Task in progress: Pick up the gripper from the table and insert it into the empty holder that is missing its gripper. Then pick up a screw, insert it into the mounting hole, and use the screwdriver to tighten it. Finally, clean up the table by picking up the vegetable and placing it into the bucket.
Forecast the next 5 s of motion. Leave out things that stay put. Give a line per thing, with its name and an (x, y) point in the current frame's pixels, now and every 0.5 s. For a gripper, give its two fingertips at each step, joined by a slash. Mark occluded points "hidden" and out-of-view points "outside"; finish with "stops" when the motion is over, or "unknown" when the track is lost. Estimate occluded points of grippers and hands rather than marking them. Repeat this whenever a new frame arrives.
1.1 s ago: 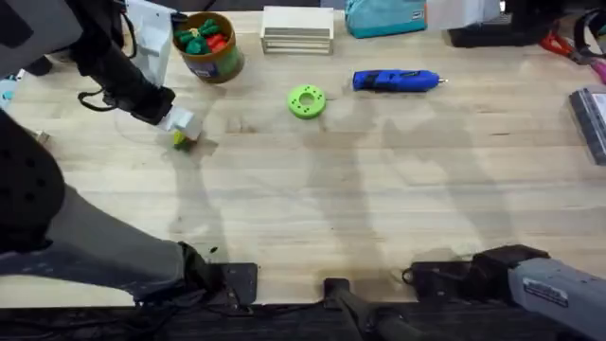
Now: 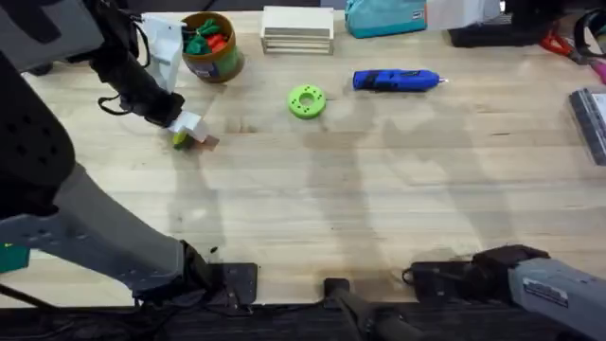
yellow and green toy corn: (184, 134) (182, 133) (181, 131) (175, 76) (170, 22) (179, 19) (193, 28) (207, 37) (215, 38) (221, 38) (221, 38)
left gripper: (207, 143)/(167, 125) (200, 139)/(169, 126) (192, 135)/(170, 126) (187, 79)/(166, 70) (182, 22)/(161, 15) (192, 19)/(170, 12) (205, 29)/(183, 21) (219, 40)/(196, 31) (225, 28)/(190, 25) (228, 15)/(181, 17) outside

